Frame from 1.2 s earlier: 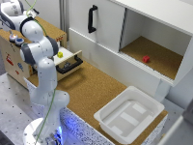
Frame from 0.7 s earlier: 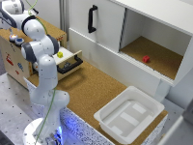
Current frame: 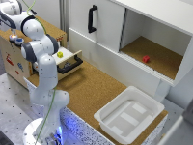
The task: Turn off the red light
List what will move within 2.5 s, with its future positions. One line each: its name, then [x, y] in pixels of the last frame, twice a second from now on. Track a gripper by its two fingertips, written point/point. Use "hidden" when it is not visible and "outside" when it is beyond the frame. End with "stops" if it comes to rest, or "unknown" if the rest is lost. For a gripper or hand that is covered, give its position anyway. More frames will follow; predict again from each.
gripper: [14, 30]/[14, 30] [14, 31]/[14, 31] [14, 28]/[14, 28] [19, 21]/[18, 22] [26, 23]/[16, 27] [30, 26]/[20, 30]

